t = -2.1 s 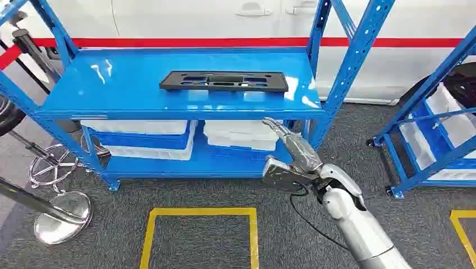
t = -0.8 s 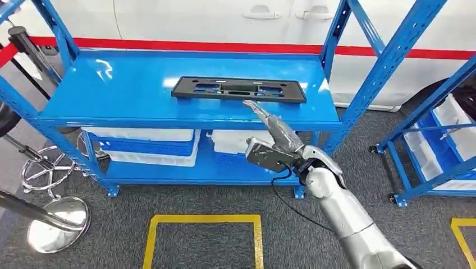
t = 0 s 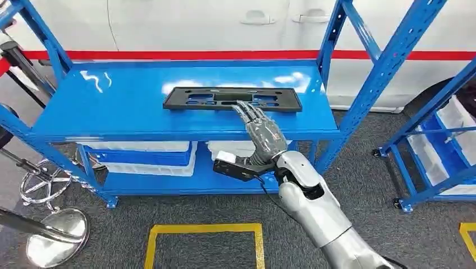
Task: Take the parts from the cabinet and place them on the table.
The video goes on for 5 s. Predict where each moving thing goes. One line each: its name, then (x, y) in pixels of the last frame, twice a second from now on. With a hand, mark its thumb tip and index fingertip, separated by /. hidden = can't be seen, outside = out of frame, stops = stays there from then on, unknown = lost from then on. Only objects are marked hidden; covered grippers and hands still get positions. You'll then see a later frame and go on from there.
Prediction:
black license plate holder: (232, 99) (239, 106) (242, 109) (242, 114) (238, 119) (235, 124) (233, 130) (233, 135) (234, 140) (235, 146) (225, 148)
right robot hand: (239, 155)/(232, 106) (242, 154)/(235, 107) (247, 152)/(240, 108) (249, 153)/(242, 111) (247, 155)/(239, 116) (249, 158)/(244, 120) (248, 159)/(244, 121) (244, 165)/(239, 126) (239, 172)/(235, 131) (234, 179)/(230, 137) (228, 166)/(230, 151)

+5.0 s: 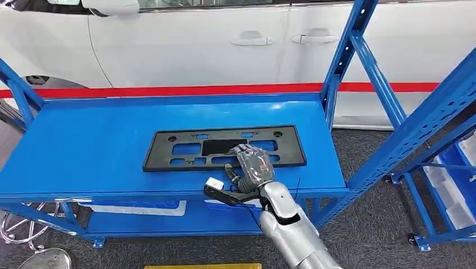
black license plate holder: (225, 148) (228, 148) (228, 145) (228, 145) (228, 145) (228, 145) (228, 145) (228, 145) (227, 143) (225, 140) (224, 137)
right robot hand: (228, 166)/(230, 151) (227, 166)/(235, 152) (222, 175)/(233, 135) (226, 170)/(232, 129) (227, 174)/(231, 128) (234, 174)/(229, 130) (234, 169)/(228, 134) (232, 164)/(227, 137) (232, 159)/(226, 138) (233, 155)/(226, 137) (234, 151)/(225, 136)

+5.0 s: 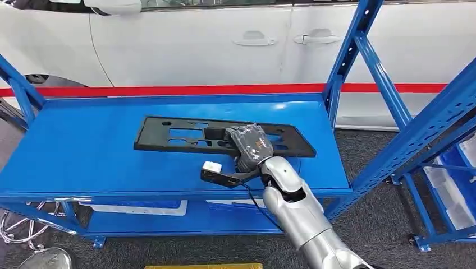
black license plate holder: (224, 137) (237, 117) (213, 132) (197, 146) (180, 160) (177, 156) (195, 124) (208, 104) (216, 103) (187, 100) (213, 99)
right robot hand: (234, 151)/(225, 136) (248, 138)/(241, 120) (238, 155)/(225, 139) (228, 167)/(211, 150) (218, 179)/(198, 161) (217, 175)/(197, 156) (229, 148)/(212, 127) (238, 130)/(224, 110) (242, 128)/(228, 108) (214, 129)/(200, 108) (236, 125)/(224, 106)

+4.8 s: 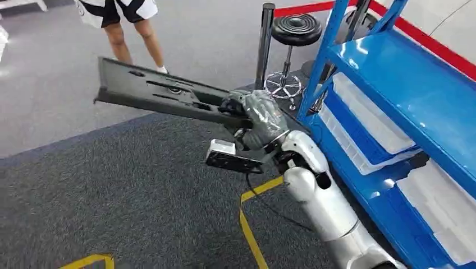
black license plate holder: (210, 100) (218, 96) (195, 93) (220, 90) (230, 89) (232, 88) (234, 87) (235, 86) (238, 85) (240, 84) (243, 83)
right robot hand: (232, 126)/(221, 108) (241, 124)/(230, 103) (217, 121)/(207, 100) (243, 119)/(234, 99) (254, 120)/(245, 98) (255, 120)/(245, 97) (257, 118)/(247, 96) (258, 116)/(249, 95) (260, 115)/(251, 93) (262, 114)/(253, 92) (264, 113)/(254, 91)

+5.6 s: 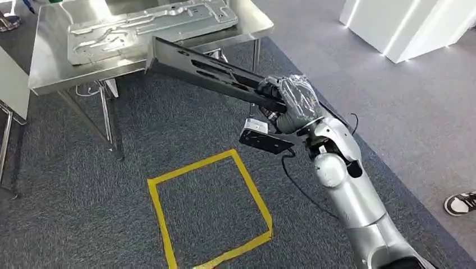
black license plate holder: (246, 82) (245, 82) (243, 81) (243, 81) (249, 82) (250, 85) (249, 90) (256, 90) (256, 91) (272, 86) (282, 81)
right robot hand: (266, 111)/(257, 91) (265, 112)/(256, 90) (264, 111)/(254, 89) (263, 110)/(254, 90) (266, 110)/(257, 89) (263, 109)/(254, 89) (256, 110)/(248, 89) (260, 107)/(253, 85) (258, 107)/(250, 86) (272, 102)/(264, 81) (282, 96)/(273, 76)

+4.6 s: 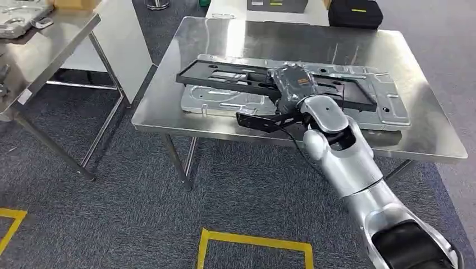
black license plate holder: (277, 85) (284, 80) (288, 84) (284, 96) (280, 106) (279, 118) (278, 123) (279, 127) (276, 130) (274, 132) (274, 133)
right robot hand: (276, 101)/(268, 80) (283, 95)/(274, 75) (287, 98)/(278, 79) (282, 110)/(274, 90) (277, 119)/(270, 100) (276, 130)/(268, 112) (275, 135)/(268, 117) (276, 139)/(269, 120) (273, 142)/(267, 118) (261, 140)/(261, 109) (245, 138)/(253, 99)

